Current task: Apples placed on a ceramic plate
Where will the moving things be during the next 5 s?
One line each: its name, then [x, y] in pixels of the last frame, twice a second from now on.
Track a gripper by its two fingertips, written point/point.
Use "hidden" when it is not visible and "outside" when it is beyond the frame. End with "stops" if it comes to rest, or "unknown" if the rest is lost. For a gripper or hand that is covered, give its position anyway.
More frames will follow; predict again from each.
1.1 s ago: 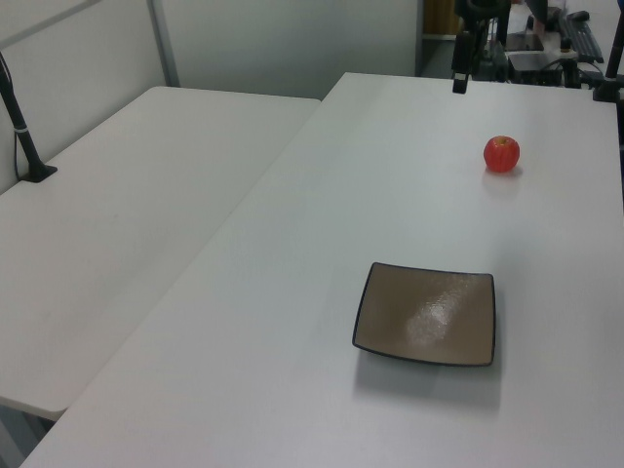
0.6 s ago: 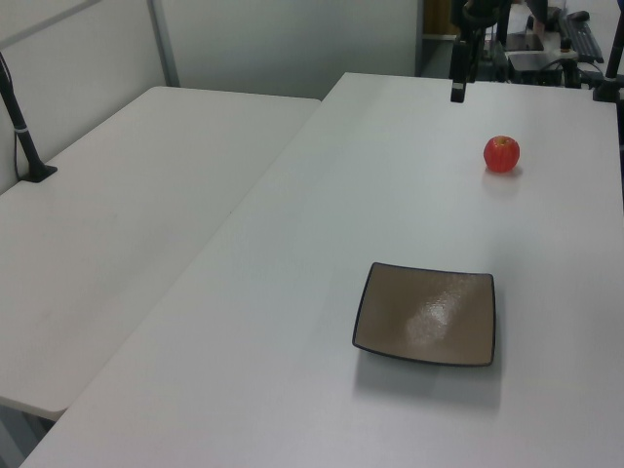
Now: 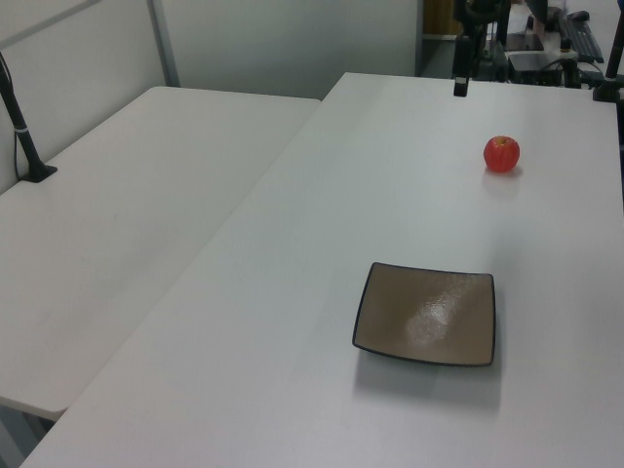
red apple: [501, 154] [501, 154] [501, 154] [501, 154] [501, 154] [501, 154] [501, 155] [499, 142] [502, 88] [503, 57] [485, 86]
gripper: [470, 78]/[459, 96] [483, 61]/[483, 79] [493, 76]/[493, 94] [491, 118]/[491, 139] [498, 135]/[500, 157] [501, 145]/[503, 167] [502, 153]/[504, 171] [500, 144]/[502, 161] [501, 88]/[504, 105] [504, 55]/[509, 67] [485, 89]/[488, 105]

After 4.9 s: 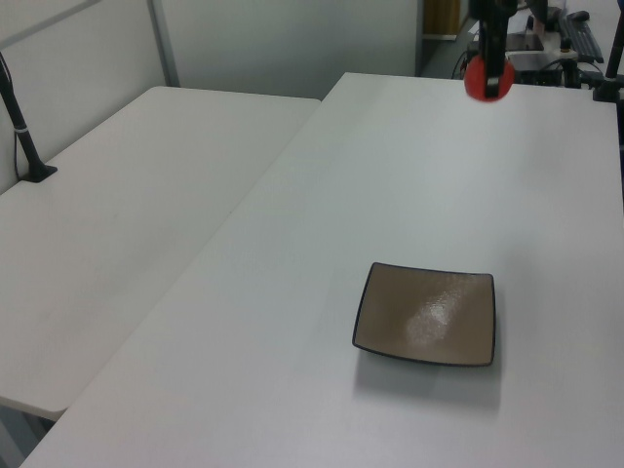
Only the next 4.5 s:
red apple: [488, 78] [458, 160] [436, 248] [424, 303] [418, 310] stops
gripper: [487, 83]/[490, 98] [457, 159]/[459, 181] [429, 251]/[426, 278] [422, 303]/[420, 333] [422, 300]/[419, 337] [415, 279]/[411, 317] [441, 181]/[433, 217] [493, 59]/[469, 77] [499, 49]/[478, 62] [481, 69]/[466, 85]

